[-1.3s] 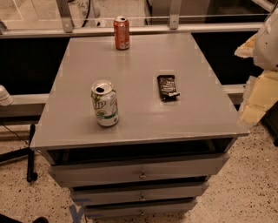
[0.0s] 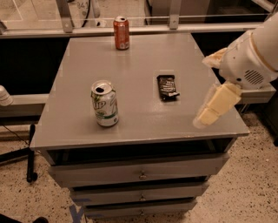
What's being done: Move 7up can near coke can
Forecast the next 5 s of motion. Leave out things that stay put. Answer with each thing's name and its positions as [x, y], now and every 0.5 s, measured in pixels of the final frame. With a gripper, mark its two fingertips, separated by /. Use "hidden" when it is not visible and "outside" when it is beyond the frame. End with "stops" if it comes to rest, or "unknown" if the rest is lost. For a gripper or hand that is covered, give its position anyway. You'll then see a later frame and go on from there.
7up can: [105, 104] [105, 104] [105, 104] [105, 104] [103, 105] [111, 100] [141, 83] [164, 68] [164, 58] [157, 47] [150, 31]
robot gripper: [197, 125]/[204, 61] [165, 124]/[178, 66] [133, 121]/[152, 67] [103, 120]/[127, 69] [89, 118]/[110, 79] [95, 107]/[110, 81] [126, 87]/[139, 66] [150, 70]/[162, 51] [150, 60]/[162, 41] [144, 48]/[156, 30] [138, 32]/[149, 17]

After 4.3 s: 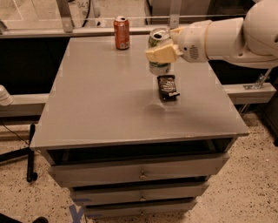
7up can: [160, 52] [153, 36] [146, 21] [142, 27] [139, 33] [137, 38] stops
robot gripper: [146, 54]/[158, 35] [140, 37]/[151, 21] [134, 20]/[144, 8] [131, 26]/[140, 15] [128, 31]/[137, 22] [126, 36]/[135, 28] [126, 37]/[135, 29] [125, 37]/[134, 28] [124, 38]/[137, 24] [131, 41]/[148, 21] [149, 47]/[171, 22]

